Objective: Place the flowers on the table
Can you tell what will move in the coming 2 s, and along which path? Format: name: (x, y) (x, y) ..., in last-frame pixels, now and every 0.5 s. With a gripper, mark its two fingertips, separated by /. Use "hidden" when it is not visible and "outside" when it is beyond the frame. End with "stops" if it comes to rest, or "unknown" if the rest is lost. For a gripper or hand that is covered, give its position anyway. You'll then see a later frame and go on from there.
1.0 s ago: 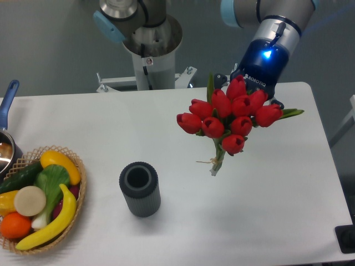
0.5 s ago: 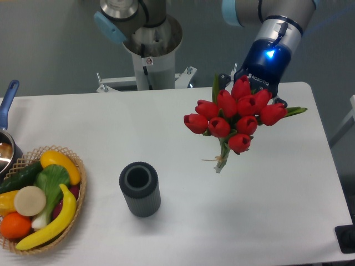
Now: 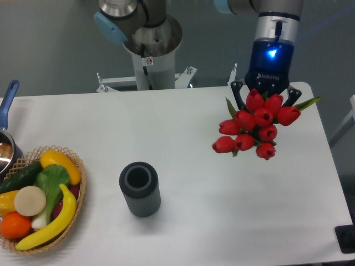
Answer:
bouquet of red tulips: (257, 126) (250, 139) (239, 156) (233, 172) (232, 184)
gripper: (265, 135)/(249, 132) (264, 133)/(250, 132) (249, 154)/(238, 150) (241, 167)/(231, 163) (259, 172)/(230, 160)

